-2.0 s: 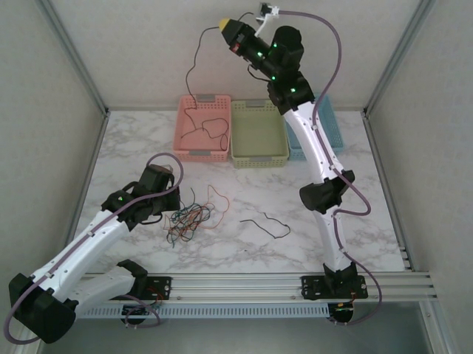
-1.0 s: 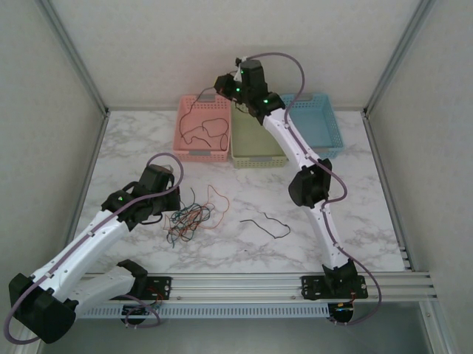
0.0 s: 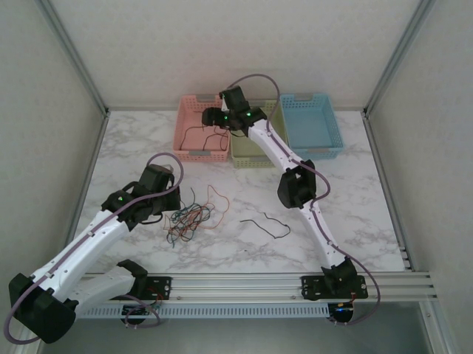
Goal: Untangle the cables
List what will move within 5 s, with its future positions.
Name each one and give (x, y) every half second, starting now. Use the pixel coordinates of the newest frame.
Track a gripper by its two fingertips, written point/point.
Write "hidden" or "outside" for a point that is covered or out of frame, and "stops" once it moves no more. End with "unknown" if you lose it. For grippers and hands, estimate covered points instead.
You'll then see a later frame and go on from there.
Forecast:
orange cable: (208, 210) (208, 210) (206, 198) (203, 196) (199, 198) (196, 199) (195, 199) (195, 200) (204, 195) (236, 179) (242, 186)
long black cable: (186, 216) (186, 216) (193, 195) (192, 193) (188, 197) (186, 200) (185, 201) (184, 201) (184, 197) (180, 181) (150, 182)
orange cable: (183, 223) (183, 223) (193, 205) (193, 205) (190, 209) (188, 212) (187, 212) (187, 212) (194, 205) (218, 180) (201, 190)
green cable: (188, 223) (188, 223) (191, 206) (192, 208) (192, 216) (191, 221) (191, 221) (191, 221) (198, 214) (222, 188) (203, 197)
short black cable: (188, 221) (188, 221) (195, 205) (195, 207) (194, 214) (193, 218) (193, 218) (193, 218) (201, 211) (225, 183) (207, 191)
robot's left gripper: (173, 194)/(173, 194) (174, 194)/(174, 194) (180, 167)/(180, 167) (179, 167)/(179, 167) (173, 173)/(173, 173) (171, 176)/(171, 176) (170, 179)/(170, 179) (170, 179)/(170, 179) (163, 178)/(163, 178) (131, 176)/(131, 176) (91, 174)/(91, 174)
robot's right gripper: (204, 117)/(220, 119) (210, 85)/(225, 86) (248, 148)/(257, 145) (228, 193)/(239, 186) (215, 218)/(223, 203) (215, 227)/(219, 213) (214, 225)/(217, 216) (213, 222)/(213, 221) (225, 187)/(225, 186) (279, 151)/(279, 151) (310, 160)/(311, 160)

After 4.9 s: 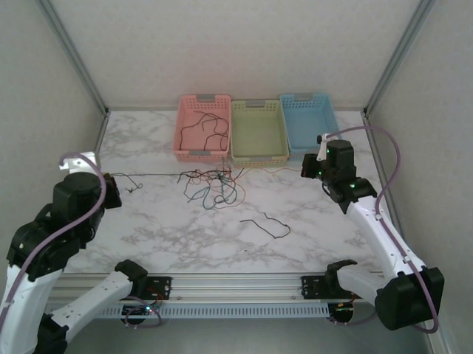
orange cable: (244, 183) (237, 195) (245, 189) (247, 191) (244, 207) (242, 217) (242, 218) (242, 218) (265, 207) (284, 201) (292, 203)
long black cable: (157, 178) (132, 195) (141, 198) (162, 207) (167, 206) (169, 206) (169, 205) (169, 205) (178, 192) (166, 193) (160, 194)
orange cable: (211, 182) (168, 217) (163, 227) (182, 235) (182, 236) (182, 236) (183, 236) (184, 236) (208, 208) (205, 201) (197, 200)
green cable: (213, 191) (171, 218) (159, 235) (181, 245) (181, 245) (181, 245) (181, 245) (182, 245) (206, 216) (214, 204) (210, 204)
short black cable: (218, 184) (171, 215) (163, 229) (181, 240) (181, 240) (181, 240) (182, 240) (182, 240) (204, 209) (206, 204) (202, 206)
robot's left gripper: (99, 174)/(99, 174) (74, 175)/(75, 175) (96, 177)/(96, 177) (133, 180)/(133, 180) (144, 177)/(145, 177) (143, 175)/(143, 175) (141, 176)/(141, 176) (140, 177)/(140, 177) (136, 178)/(137, 178) (128, 178)/(129, 178) (109, 179)/(110, 179)
robot's right gripper: (307, 156)/(307, 156) (322, 167)/(322, 167) (322, 162)/(322, 162) (315, 159)/(315, 159) (283, 179)/(295, 180) (213, 207)/(220, 200) (198, 224)/(202, 216) (201, 220)/(201, 219) (230, 190)/(230, 190) (250, 169)/(250, 168) (278, 162)/(278, 161)

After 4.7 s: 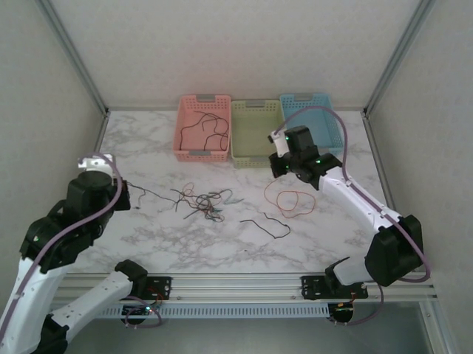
orange cable: (290, 200) (293, 205) (296, 209) (302, 221) (303, 224) (303, 224) (303, 225) (303, 225) (292, 211) (264, 171) (230, 105)
long black cable: (158, 195) (161, 194) (164, 192) (164, 192) (165, 192) (165, 192) (165, 192) (165, 192) (166, 192) (167, 193) (169, 199)
orange cable: (200, 201) (196, 199) (192, 197) stops
green cable: (214, 203) (207, 204) (200, 206) stops
robot's left gripper: (112, 177)/(112, 177) (120, 181)/(120, 181) (128, 183)/(128, 183) (129, 183)/(129, 183) (130, 183)/(131, 183) (131, 182)/(131, 182) (132, 182)/(132, 182) (132, 182)/(132, 182) (132, 182)/(132, 182) (132, 184)/(133, 184) (136, 186)/(136, 186)
robot's right gripper: (272, 158)/(272, 158) (284, 148)/(284, 148) (306, 187)/(306, 187) (300, 201)/(303, 201) (296, 203)/(307, 204) (296, 212)/(312, 219) (291, 214)/(306, 222) (296, 217)/(302, 220) (294, 211)/(295, 211) (280, 147)/(280, 147) (235, 87)/(235, 87)

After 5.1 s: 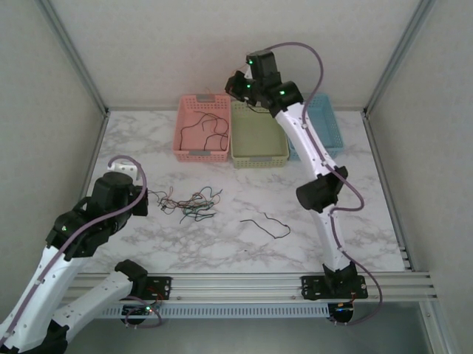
orange cable: (223, 92) (233, 99) (243, 105) (249, 121) (251, 142) (253, 148) stops
long black cable: (170, 201) (171, 201) (172, 201) (173, 201) (174, 200) (180, 194) (185, 193) (189, 191) (208, 183) (242, 172) (240, 165)
orange cable: (190, 200) (190, 200) (190, 200) (190, 200) (191, 200) (194, 199) (196, 199) (195, 199) (212, 205) (241, 207) (231, 199)
green cable: (200, 206) (200, 206) (200, 206) (200, 206) (200, 206) (200, 206) (200, 206) (198, 207) (214, 213) (244, 215) (235, 202)
short black cable: (195, 206) (195, 206) (195, 206) (195, 206) (195, 206) (196, 206) (197, 206) (196, 207) (212, 212) (242, 215) (236, 204)
robot's left gripper: (136, 186)/(137, 186) (141, 188)/(141, 188) (142, 188)/(142, 188) (144, 188)/(144, 188) (147, 186)/(147, 186) (157, 176)/(157, 176) (173, 177)/(173, 177) (176, 177)/(176, 177) (140, 172)/(166, 177) (184, 204)/(199, 205) (210, 203)/(222, 206)
robot's right gripper: (227, 85)/(227, 85) (209, 104)/(210, 104) (229, 88)/(229, 88) (256, 99)/(256, 99) (253, 108)/(267, 112) (249, 143)/(259, 139) (198, 194)/(204, 178) (176, 187)/(177, 187) (207, 159)/(207, 158) (233, 144)/(233, 144) (238, 142)/(239, 141)

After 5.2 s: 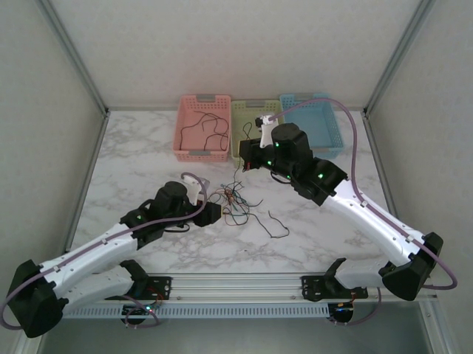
long black cable: (240, 164) (241, 163) (242, 163) (245, 161) (285, 165) (331, 174) (322, 165) (299, 143) (263, 118) (232, 92) (214, 107)
orange cable: (230, 202) (231, 202) (231, 202) (228, 202) (164, 173) (126, 203) (142, 204) (155, 202) (159, 203) stops
green cable: (234, 202) (234, 202) (234, 202) (233, 202) (194, 170) (109, 209) (133, 212) (147, 209) stops
short black cable: (235, 204) (235, 204) (235, 204) (234, 204) (204, 173) (120, 219) (133, 227) (140, 225) stops
robot's left gripper: (211, 203)/(222, 205) (209, 195)/(222, 199) (211, 195)/(223, 196) (209, 195)/(209, 195) (116, 165)/(116, 165) (107, 176)/(108, 176) (135, 178)/(136, 178) (147, 178)/(147, 178) (152, 182)/(152, 182) (155, 184)/(155, 185) (156, 188)/(156, 188)
robot's right gripper: (239, 142)/(240, 142) (240, 141)/(241, 141) (241, 142)/(242, 142) (251, 139)/(251, 139) (343, 147)/(344, 147) (351, 162)/(352, 163) (332, 138)/(333, 138) (305, 118)/(306, 118) (274, 83)/(275, 83) (234, 59)/(235, 59) (212, 83)/(213, 83)

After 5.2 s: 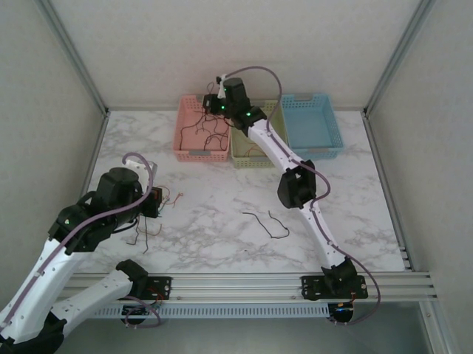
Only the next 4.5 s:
long black cable: (208, 117) (205, 135) (204, 139) stops
orange cable: (161, 206) (162, 206) (167, 205) (178, 204) (190, 205) (197, 207) (208, 204) (220, 201) (225, 203) (225, 202)
green cable: (147, 209) (148, 209) (153, 210) (168, 214) (178, 215) (183, 216) (192, 217) (202, 218) stops
short black cable: (140, 225) (141, 225) (147, 226) (166, 228) (176, 229) (183, 229) (193, 229) (203, 229) stops
robot's left gripper: (156, 188)/(157, 188) (158, 188)/(158, 188) (163, 185)/(163, 185) (175, 173)/(175, 173) (188, 177)/(188, 177) (191, 178)/(192, 178) (181, 176)/(193, 181) (161, 200)/(186, 200) (176, 208)/(194, 205) (184, 209)/(185, 209)
robot's right gripper: (204, 98)/(204, 98) (196, 103)/(209, 103) (210, 105)/(220, 102) (220, 191)/(227, 181) (199, 191)/(203, 171) (186, 193)/(187, 185) (189, 186)/(189, 185) (231, 165)/(231, 165) (241, 175)/(241, 175) (242, 178)/(242, 177)

